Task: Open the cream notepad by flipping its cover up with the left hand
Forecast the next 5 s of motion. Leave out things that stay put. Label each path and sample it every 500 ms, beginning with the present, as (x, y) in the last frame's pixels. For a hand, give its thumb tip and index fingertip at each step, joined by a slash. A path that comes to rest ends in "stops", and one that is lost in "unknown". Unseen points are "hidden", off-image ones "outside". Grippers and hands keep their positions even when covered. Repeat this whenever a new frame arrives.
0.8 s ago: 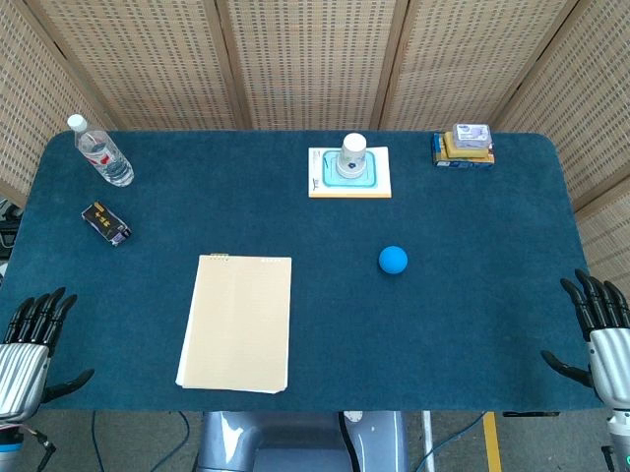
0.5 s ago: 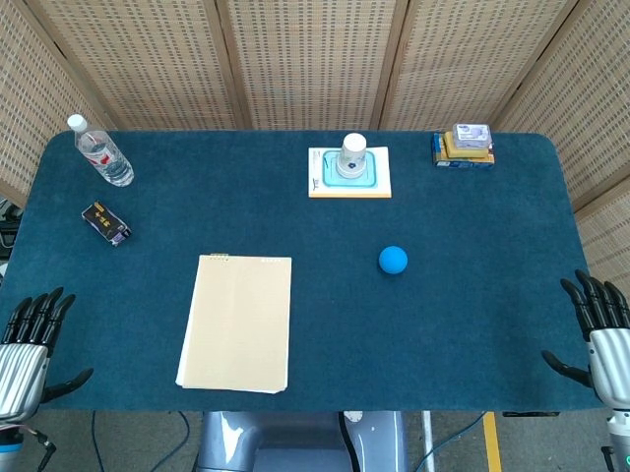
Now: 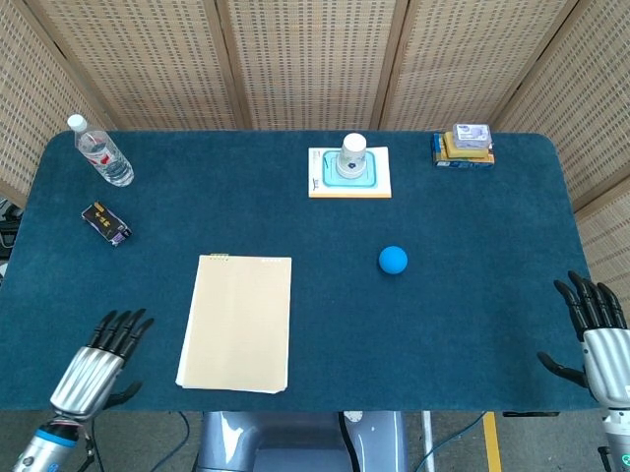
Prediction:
cream notepad: (238, 323) (238, 323) (238, 323) (239, 320) (241, 316) (245, 310) (245, 310) (249, 306) (250, 306) (243, 324) (230, 346)
left robot hand: (141, 383)/(154, 320) (193, 397)/(222, 345) (203, 395)/(232, 346) (204, 389)/(231, 338) (205, 380)/(230, 333) (208, 368)/(232, 323) (209, 363)/(233, 315) (212, 356)/(238, 309) (212, 352)/(230, 321) (195, 365)/(203, 352) (179, 383)/(185, 373)

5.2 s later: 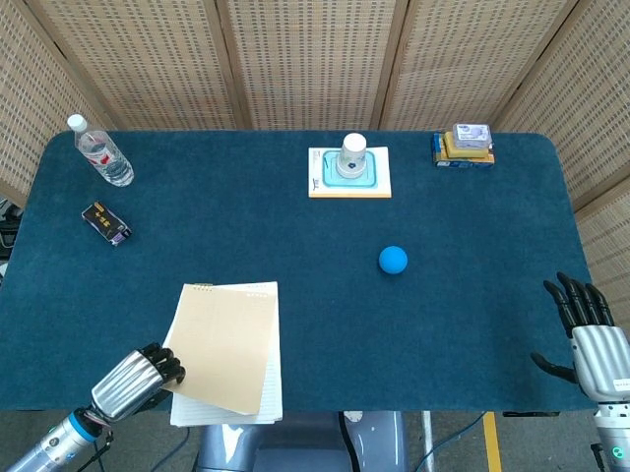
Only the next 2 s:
cream notepad: (225, 353) (225, 351) (224, 313) (224, 287) (226, 295)
left robot hand: (175, 388)/(180, 380) (183, 306)/(187, 293) (189, 226)/(188, 204) (186, 190)/(182, 155) (188, 191)/(175, 119)
right robot hand: (532, 354)/(544, 281) (533, 352)/(547, 279) (538, 346)/(553, 274) stops

